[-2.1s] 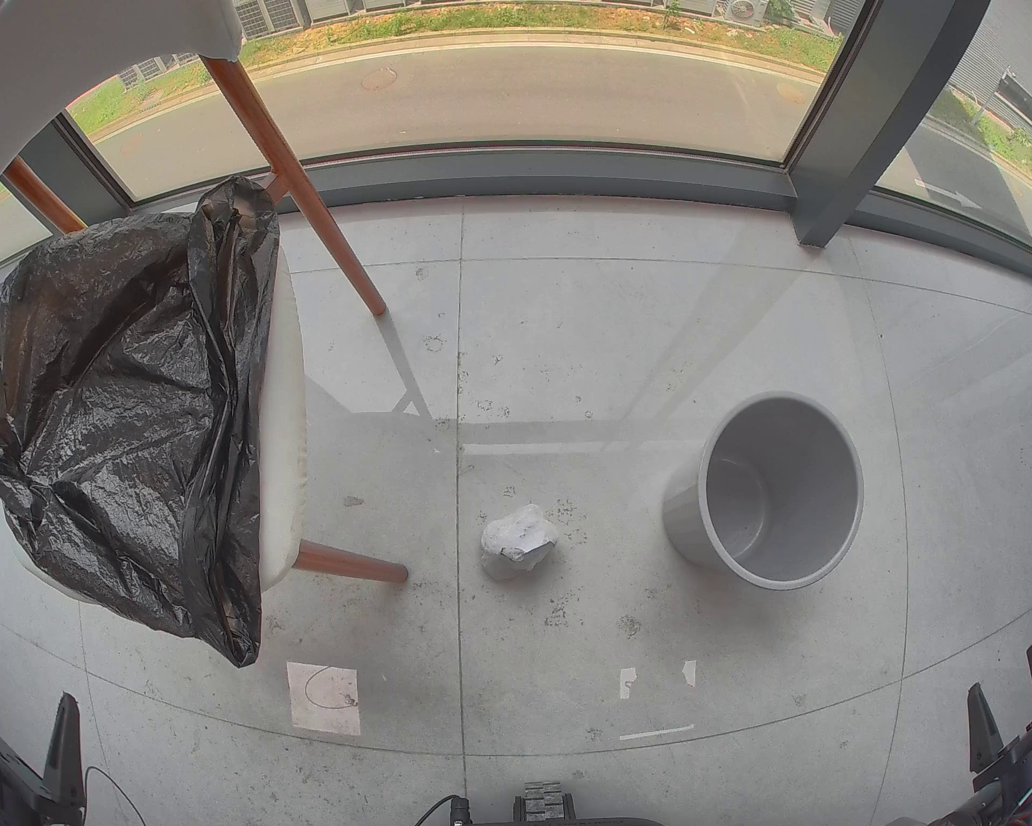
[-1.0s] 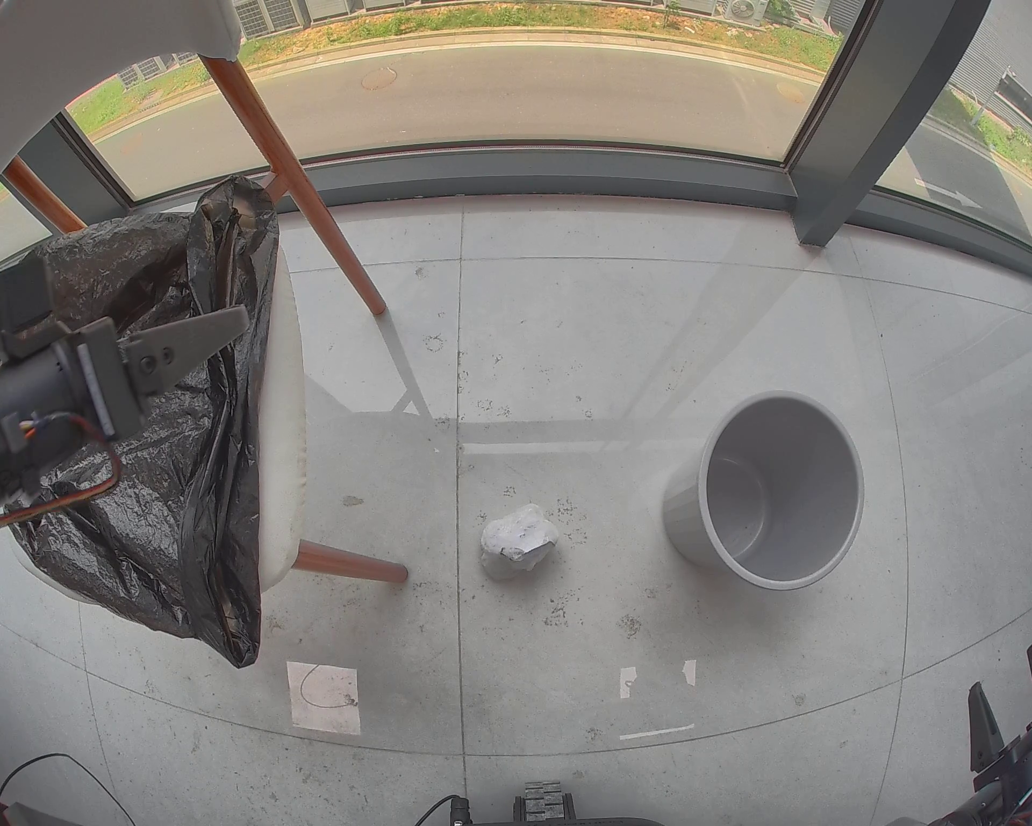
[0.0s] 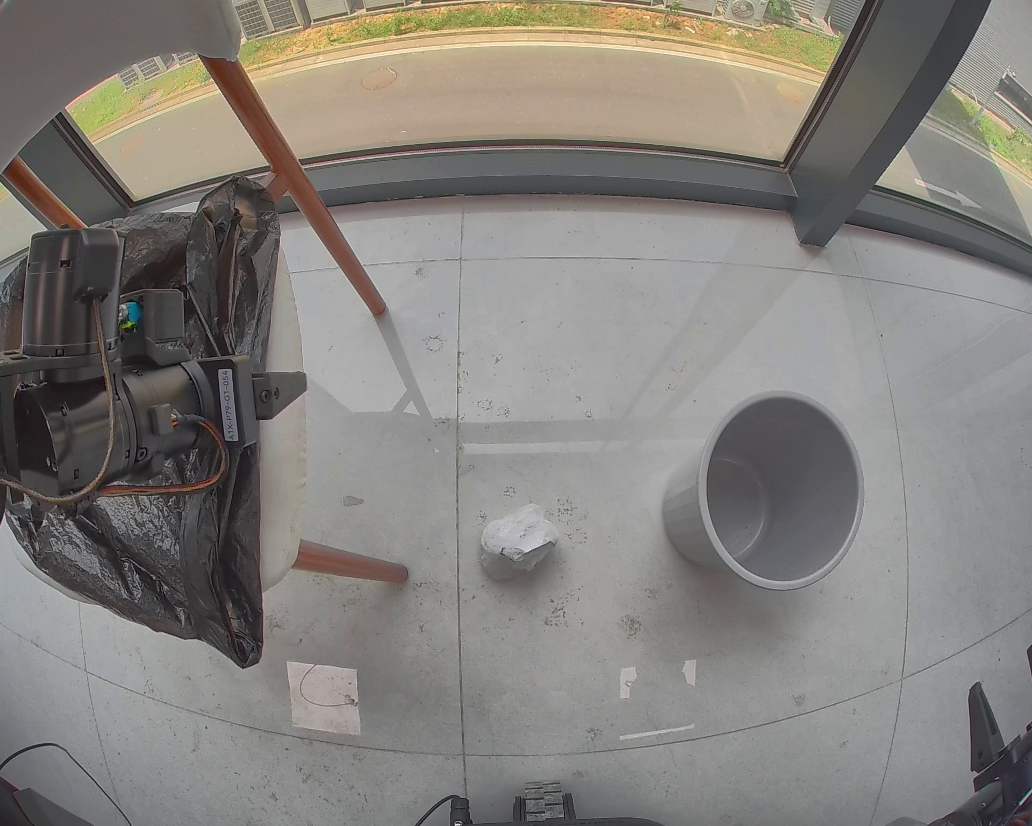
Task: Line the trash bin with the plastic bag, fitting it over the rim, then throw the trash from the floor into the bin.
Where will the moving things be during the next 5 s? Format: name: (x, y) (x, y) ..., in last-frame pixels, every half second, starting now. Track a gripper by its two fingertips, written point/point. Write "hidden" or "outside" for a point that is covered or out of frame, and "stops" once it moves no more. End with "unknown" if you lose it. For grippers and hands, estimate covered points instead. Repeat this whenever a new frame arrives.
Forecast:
black plastic bag: (144, 416) (149, 419) (136, 425) (139, 431) (148, 436) (195, 424) (266, 400) (299, 378) (359, 377) (475, 382) (560, 402)
robot's left gripper: (217, 391)/(301, 387) (241, 393)/(247, 392) (200, 393)/(206, 392) (167, 386)/(172, 386) (189, 426)/(193, 426) (213, 365)/(216, 365) (348, 385)/(353, 387) (390, 329)/(396, 328) (459, 306)/(465, 305) (586, 306)/(595, 305) (620, 320)/(628, 319)

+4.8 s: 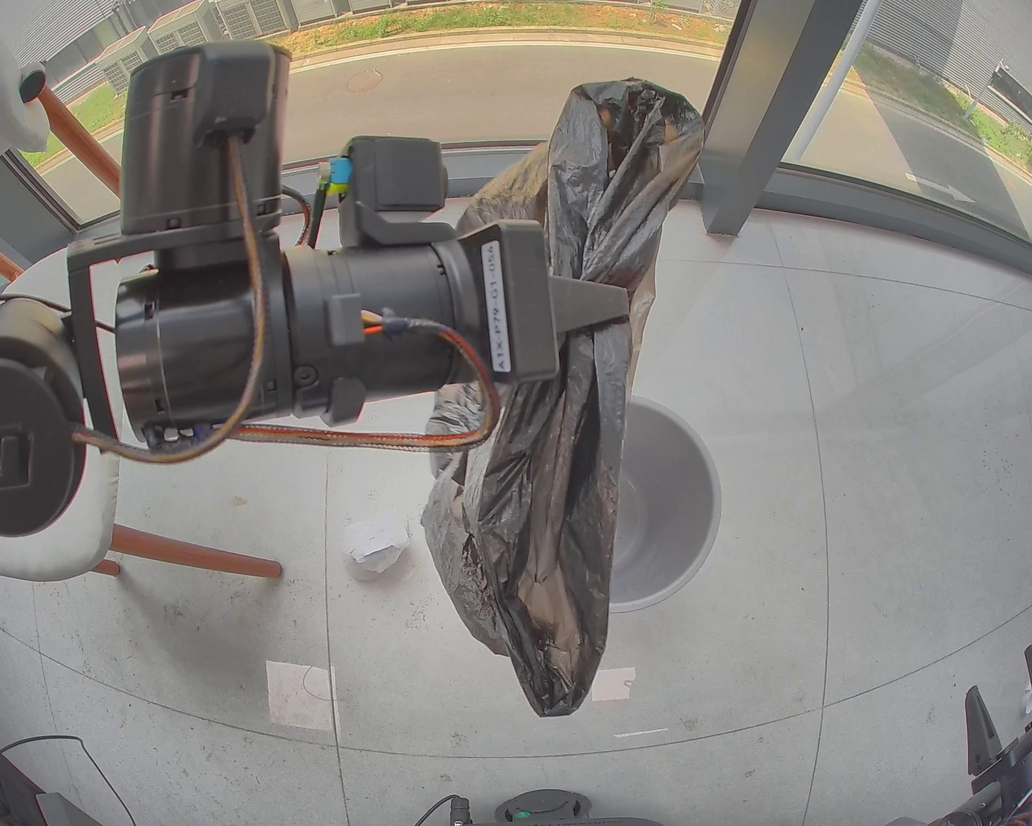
black plastic bag: (553, 387) (576, 418) (610, 435) (613, 498) (604, 533) (556, 472) (543, 444) (547, 446) (546, 461) (545, 473) (544, 471)
robot's left gripper: (614, 304)/(623, 303) (640, 359)/(649, 359) (694, 358)/(704, 358) (748, 477)/(759, 480) (625, 529)/(633, 533) (526, 440)/(533, 443) (525, 384)/(532, 387) (547, 427)/(554, 430) (540, 445)/(547, 449) (532, 472)/(539, 476) (528, 460)/(535, 464)
robot's right gripper: (973, 688)/(1027, 652) (973, 688)/(1027, 652) (973, 688)/(1027, 652) (973, 688)/(1027, 652) (973, 688)/(1027, 652) (973, 688)/(1027, 652) (973, 688)/(1027, 652) (1016, 625)/outside (924, 487)/(951, 502) (802, 376)/(804, 378) (749, 376)/(751, 378)

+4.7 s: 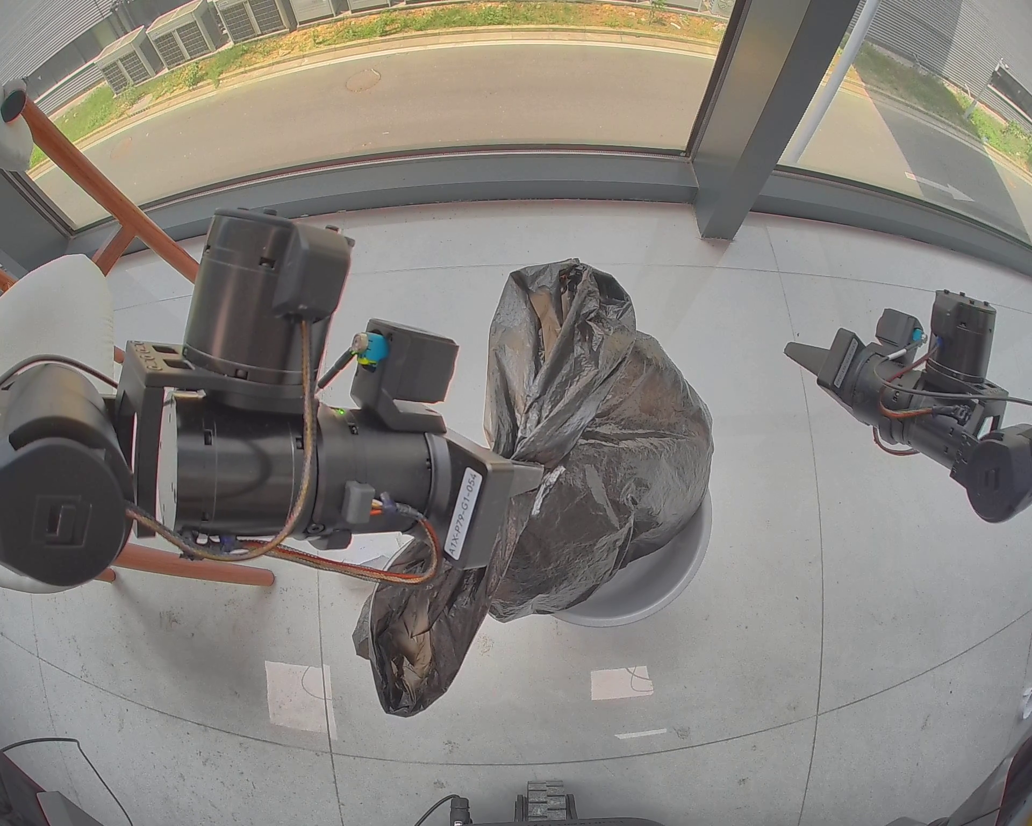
black plastic bag: (545, 476) (543, 467) (541, 458) (545, 459) (561, 490) (542, 502) (527, 498) (530, 499) (584, 494) (607, 502) (619, 514)
robot's left gripper: (531, 472)/(538, 476) (529, 454)/(537, 457) (533, 432)/(540, 435) (530, 432)/(537, 436) (581, 503)/(589, 508) (558, 488)/(566, 493) (540, 462)/(548, 466) (553, 473)/(560, 479) (617, 506)/(621, 514) (689, 529)/(691, 537) (686, 544)/(687, 552)
robot's right gripper: (786, 353)/(788, 355) (706, 430)/(708, 431) (655, 523)/(657, 523) (722, 380)/(724, 381) (694, 374)/(696, 375) (642, 472)/(644, 472) (612, 491)/(614, 492) (739, 390)/(742, 391) (815, 408)/(817, 410) (847, 480)/(868, 511) (815, 479)/(848, 543)

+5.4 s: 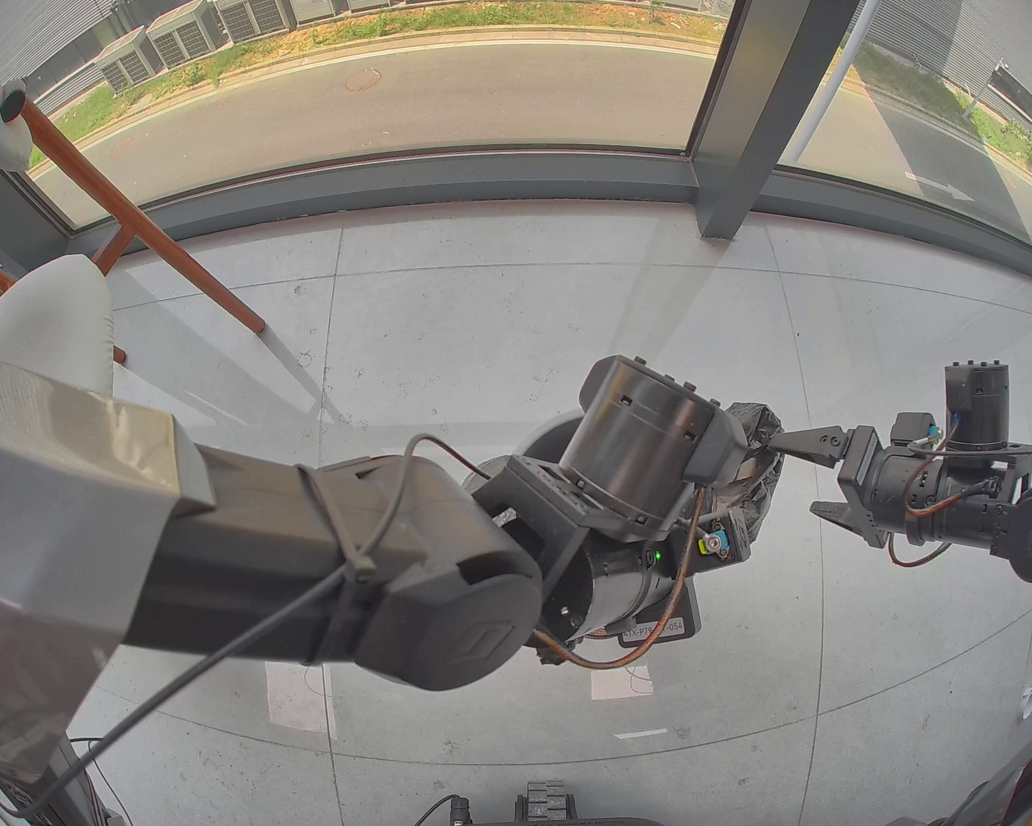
black plastic bag: (629, 524) (626, 516) (622, 519) (629, 514) (636, 509) (638, 520) (642, 521) (639, 512) (626, 492) (613, 479) (601, 479)
robot's left gripper: (683, 546)/(684, 553) (688, 536)/(690, 543) (684, 542)/(686, 549) (677, 538)/(680, 546) (673, 507)/(697, 550) (640, 454)/(720, 532) (662, 492)/(710, 538) (648, 488)/(652, 492) (617, 374)/(622, 378) (594, 386)/(598, 390) (544, 381)/(548, 384)
robot's right gripper: (770, 451)/(811, 510) (731, 448)/(779, 503) (729, 471)/(740, 482) (736, 453)/(739, 455) (748, 454)/(751, 455) (754, 470)/(757, 470) (756, 470)/(759, 471) (764, 464)/(766, 465) (749, 443)/(751, 443) (750, 447)/(787, 447) (747, 530)/(793, 525)

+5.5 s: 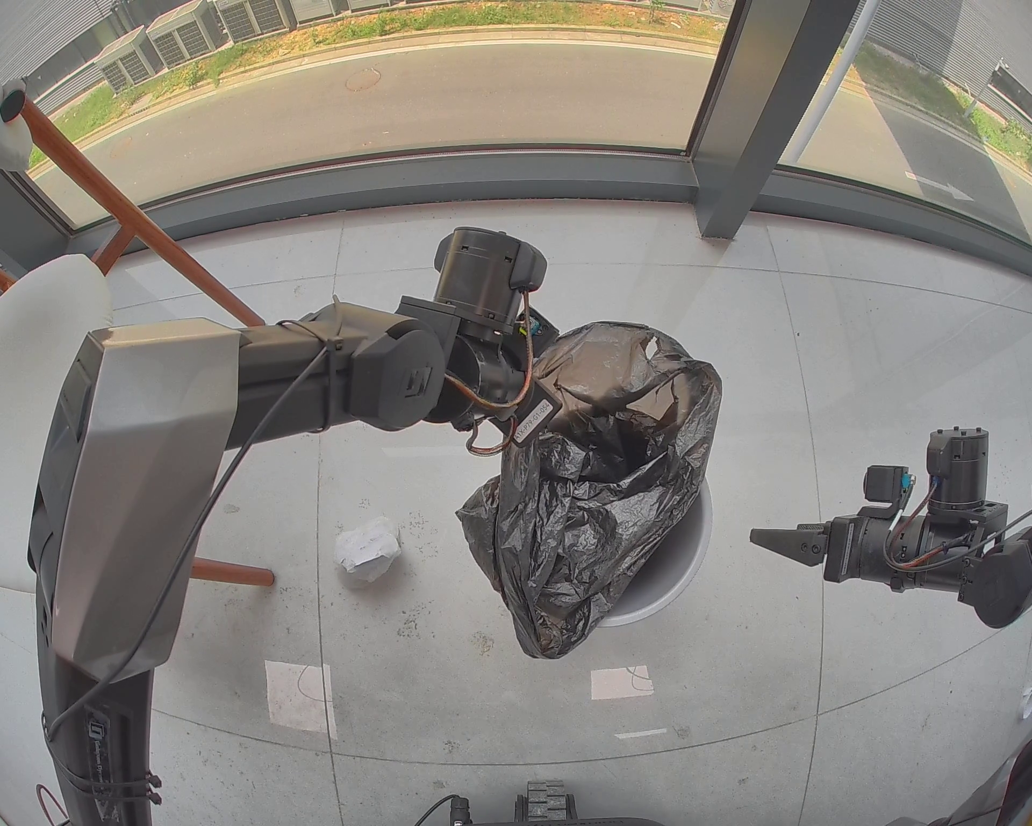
black plastic bag: (589, 479) (588, 482) (587, 485) (588, 488) (590, 489) (598, 489) (610, 490) (613, 483) (613, 480) (595, 489) (582, 491)
robot's left gripper: (516, 383)/(524, 391) (487, 347)/(564, 406) (480, 422)/(577, 461) (471, 505)/(570, 538) (490, 504)/(588, 530) (502, 517)/(590, 540) (570, 515)/(574, 516) (629, 480)/(633, 481) (593, 477)/(598, 478) (495, 529)/(500, 529) (460, 530)/(464, 531)
robot's right gripper: (752, 539)/(798, 534) (757, 551)/(803, 545) (758, 553)/(803, 546) (755, 556)/(801, 548) (752, 558)/(798, 551) (752, 560)/(798, 552) (754, 557)/(800, 550) (756, 559)/(801, 552) (744, 580)/(790, 567) stops

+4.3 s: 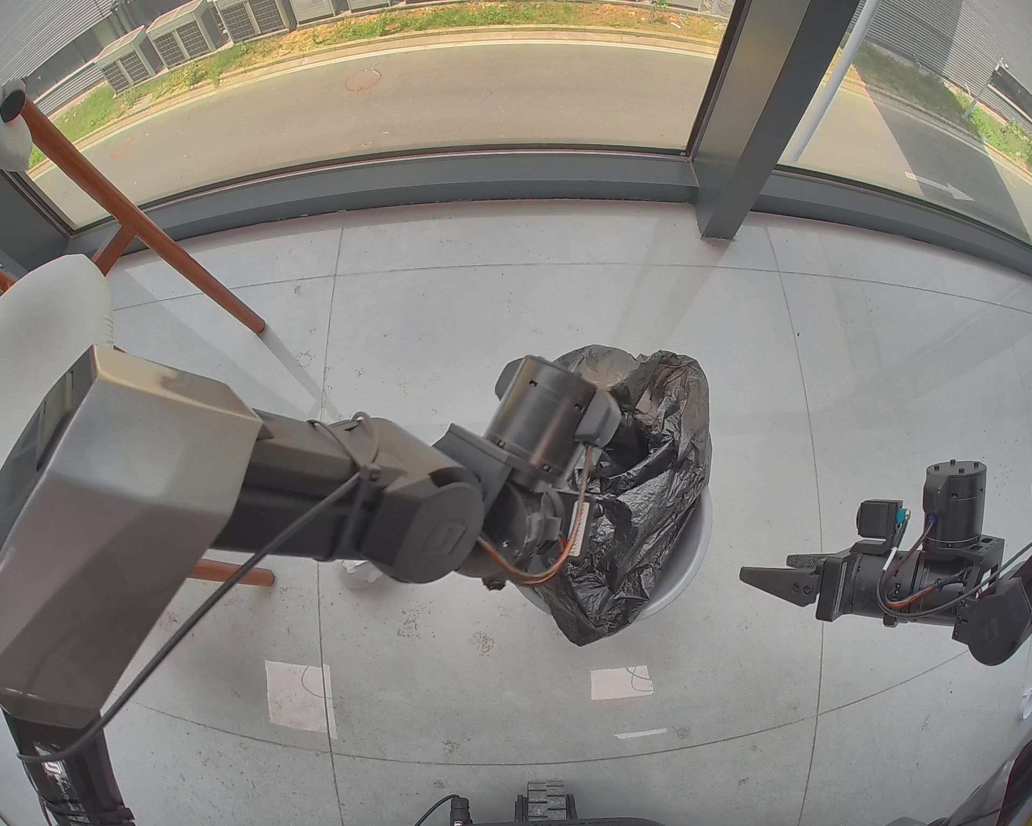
black plastic bag: (603, 489) (584, 490) (580, 491) (577, 493) (576, 495) (557, 499) (515, 508) (506, 511) (509, 511) (512, 511) (525, 514)
robot's left gripper: (536, 515)/(540, 516) (468, 522)/(472, 523) (457, 534)/(461, 535) (410, 538)/(500, 554) (402, 504)/(506, 510) (365, 475)/(473, 470) (359, 445)/(468, 447) (326, 439)/(435, 442) (327, 428)/(436, 429) (317, 428)/(424, 428) (315, 428)/(422, 430)
robot's right gripper: (742, 577)/(788, 565) (741, 580)/(787, 568) (740, 580)/(787, 568) (740, 580)/(786, 568) (741, 579)/(787, 567) (700, 578)/(748, 563) (602, 533)/(666, 548) (544, 570)/(616, 581) (519, 546)/(591, 560) (532, 512)/(571, 526) (585, 530)/(588, 530)

